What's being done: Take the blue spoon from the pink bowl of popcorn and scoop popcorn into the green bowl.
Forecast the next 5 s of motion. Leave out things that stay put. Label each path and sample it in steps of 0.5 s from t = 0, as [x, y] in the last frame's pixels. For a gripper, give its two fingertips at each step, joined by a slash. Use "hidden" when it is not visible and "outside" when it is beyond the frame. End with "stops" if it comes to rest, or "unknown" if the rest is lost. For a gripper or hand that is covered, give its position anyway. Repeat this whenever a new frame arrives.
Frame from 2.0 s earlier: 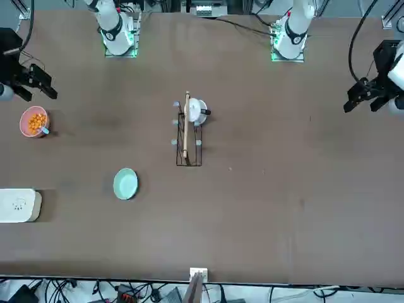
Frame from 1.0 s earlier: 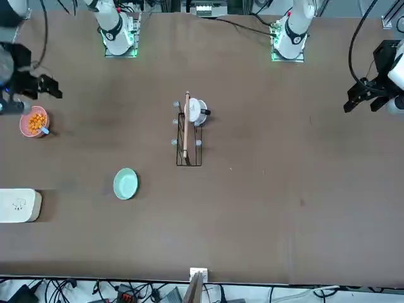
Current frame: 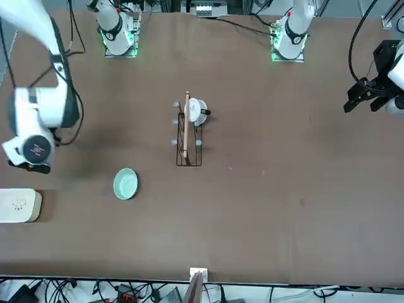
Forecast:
left gripper: [50, 134]/[54, 131] [32, 133]/[37, 129] [33, 132]/[39, 128] [33, 131]/[40, 128] [33, 130]/[40, 127] [33, 129]/[40, 126] [34, 128]/[39, 125] [35, 128]/[39, 125] stops

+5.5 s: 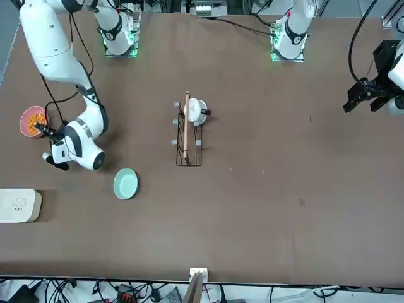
blue spoon: [38, 125] [47, 140] [57, 155] [74, 169] [98, 172] [116, 171] [121, 173] hidden hidden hidden hidden
small portion of orange popcorn: [33, 122] [43, 139] [52, 155] [69, 170] [94, 174] [111, 173] [119, 176] hidden [128, 179] stops
left gripper: [36, 127]/[38, 124] [47, 141]/[48, 138] [58, 154]/[59, 151] [77, 165]/[78, 162] [102, 168]/[102, 164] [116, 167]/[117, 163] [122, 171]/[125, 169] [125, 174]/[128, 172] [114, 176]/[117, 174] [59, 155]/[62, 153] [38, 142]/[40, 140]

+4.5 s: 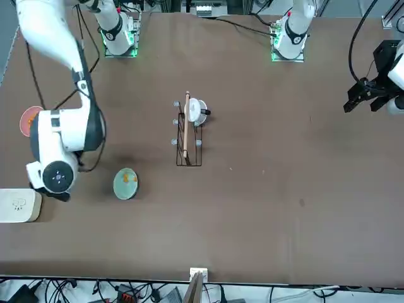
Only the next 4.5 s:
left gripper: [59, 155]/[62, 153] [38, 142]/[40, 140] [22, 131]/[24, 128] [23, 123]/[26, 120] [23, 118]/[27, 114] [30, 120]/[35, 115] [51, 125]/[56, 120] [75, 133]/[78, 129] [87, 138]/[90, 134] [66, 131]/[69, 126]

